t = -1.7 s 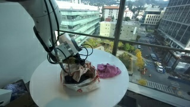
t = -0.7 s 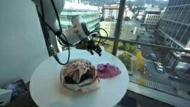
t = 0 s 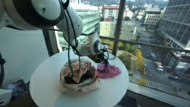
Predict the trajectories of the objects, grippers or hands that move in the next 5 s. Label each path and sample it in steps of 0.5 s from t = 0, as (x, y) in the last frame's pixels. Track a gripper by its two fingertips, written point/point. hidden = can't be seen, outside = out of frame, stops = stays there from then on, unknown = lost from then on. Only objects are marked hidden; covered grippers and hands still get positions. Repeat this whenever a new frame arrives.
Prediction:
pink cloth: (109, 71) (109, 71) (109, 71) (108, 69) (102, 59) (95, 57) (86, 62) (78, 66) (77, 69) (78, 71) (78, 71)
gripper: (107, 67)/(101, 63) (111, 71)/(106, 66) (112, 74)/(109, 71) (108, 69)/(107, 68) (105, 56)/(104, 56) (95, 47)/(95, 47) (92, 45)/(91, 45) (81, 59)/(80, 59) (80, 65)/(79, 66) (79, 65)/(78, 65) (79, 69)/(78, 69)

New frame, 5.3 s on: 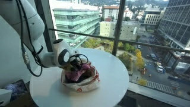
pink cloth: (79, 72) (79, 71) (80, 71) (80, 71) (80, 72) (81, 73) (82, 74) (82, 74) (81, 74) (79, 72) (78, 71)
gripper: (80, 70)/(79, 70) (83, 68)/(80, 67) (87, 62)/(80, 62) (85, 64)/(78, 65) (88, 76)/(81, 75) (92, 83)/(86, 81) (95, 86)/(89, 83) (93, 86)/(88, 83) (90, 85)/(89, 84) (86, 83)/(86, 83) (83, 77)/(83, 77)

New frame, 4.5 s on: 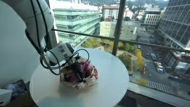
pink cloth: (78, 72) (78, 71) (77, 71) (76, 76) stops
white and red plastic bag: (79, 74) (78, 75) (78, 76) (79, 79) stops
gripper: (85, 82)/(85, 82) (83, 77)/(83, 77) (82, 80)/(82, 80) (84, 77)/(80, 80) (73, 66)/(65, 70) (62, 71)/(52, 72) (61, 68)/(51, 69) (64, 69)/(54, 70) (63, 66)/(53, 67) (66, 68)/(56, 68) (68, 70)/(58, 70)

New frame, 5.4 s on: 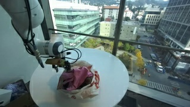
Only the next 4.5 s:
pink cloth: (77, 78) (77, 78) (77, 78) (76, 78) (75, 78) (75, 77) (74, 76) (72, 76) (71, 76) (71, 76)
white and red plastic bag: (79, 80) (79, 80) (79, 80) (78, 80) (77, 80) (75, 79) (73, 78) (72, 78) stops
beige cloth: (76, 74) (76, 74) (76, 74) (76, 74) (75, 74) (75, 73) (74, 71) (73, 72) (72, 72) (71, 72)
gripper: (67, 73)/(58, 72) (65, 77)/(56, 75) (66, 77)/(60, 76) (64, 75)/(62, 75) (58, 77)/(58, 77) (66, 67)/(66, 67) (66, 60)/(66, 60) (63, 70)/(63, 70) (65, 65)/(60, 66) (67, 58)/(58, 58)

